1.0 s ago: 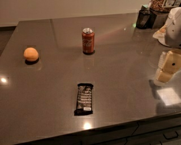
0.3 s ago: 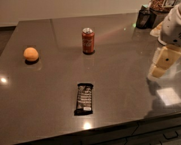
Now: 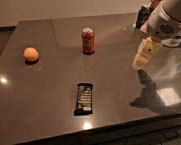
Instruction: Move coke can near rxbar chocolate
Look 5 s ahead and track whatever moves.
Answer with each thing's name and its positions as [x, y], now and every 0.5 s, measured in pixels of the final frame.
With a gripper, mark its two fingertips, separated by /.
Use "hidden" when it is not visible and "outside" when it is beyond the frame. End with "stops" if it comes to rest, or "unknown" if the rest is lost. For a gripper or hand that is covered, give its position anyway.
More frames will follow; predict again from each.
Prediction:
red coke can: [88, 41] [88, 41] [88, 41] [88, 41] [88, 41] [88, 41] [88, 41] [88, 41] [88, 41] [88, 43] [86, 47]
robot gripper with beige fingers: [135, 67]/[141, 29] [117, 58]/[129, 26] [105, 52]/[119, 24] [95, 48]/[111, 23] [85, 44]/[103, 22] [81, 43]/[98, 23] [79, 42]/[93, 24] [81, 40]/[87, 28] [83, 40]/[87, 29] [83, 43]/[87, 31] [81, 48]/[84, 34]

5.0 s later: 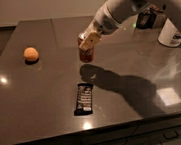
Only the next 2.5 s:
red coke can: [86, 47] [80, 55] [77, 61] [76, 64] [76, 65] [76, 65]
robot gripper with beige fingers: [81, 48]/[84, 34] [76, 56]/[77, 41] [73, 63]/[72, 47] [72, 66]/[71, 50] [73, 68]/[72, 52] [75, 73]/[72, 46]

